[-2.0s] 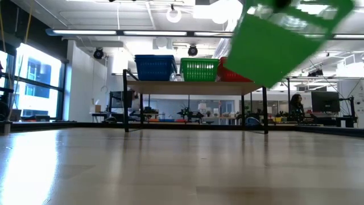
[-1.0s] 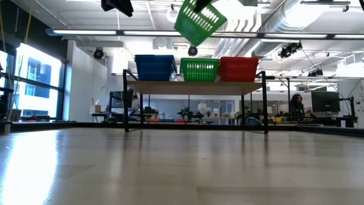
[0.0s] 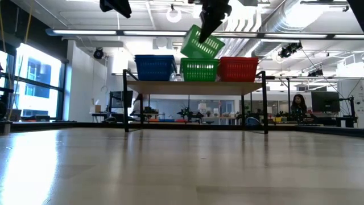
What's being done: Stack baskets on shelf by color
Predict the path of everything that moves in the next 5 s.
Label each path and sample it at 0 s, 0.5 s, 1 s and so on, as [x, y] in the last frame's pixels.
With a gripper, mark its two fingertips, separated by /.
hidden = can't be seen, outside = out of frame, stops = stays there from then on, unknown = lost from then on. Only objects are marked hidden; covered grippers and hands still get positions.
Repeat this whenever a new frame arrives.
green plastic basket: [202, 44] [203, 58] [203, 59] [202, 62] [202, 66] [201, 68] stops
robot's right gripper: [201, 41]/[201, 41] [202, 56]/[202, 56] [203, 57]/[203, 57] [204, 57]/[203, 56] [206, 42]/[204, 43] [209, 57]/[207, 57] [202, 51]/[200, 51] [202, 52]/[201, 53] [201, 59]/[200, 60] [199, 59]/[198, 60] [193, 58]/[192, 59]

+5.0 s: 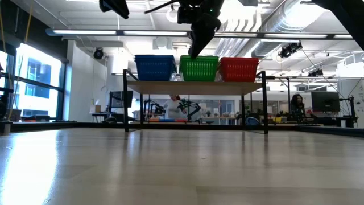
robot's left gripper: [127, 18]/[127, 15] [127, 18]/[127, 15] [126, 9]/[127, 6] outside [88, 0]/outside [75, 9]/[72, 3] [91, 29]/[89, 23] [95, 54]/[93, 49] [96, 64]/[96, 61] stops
robot's right gripper: [193, 58]/[192, 59] [191, 53]/[191, 53] [196, 36]/[196, 37] [190, 16]/[190, 18] outside/[183, 1] outside outside outside outside [294, 22]/[293, 24] [293, 30]/[292, 33]

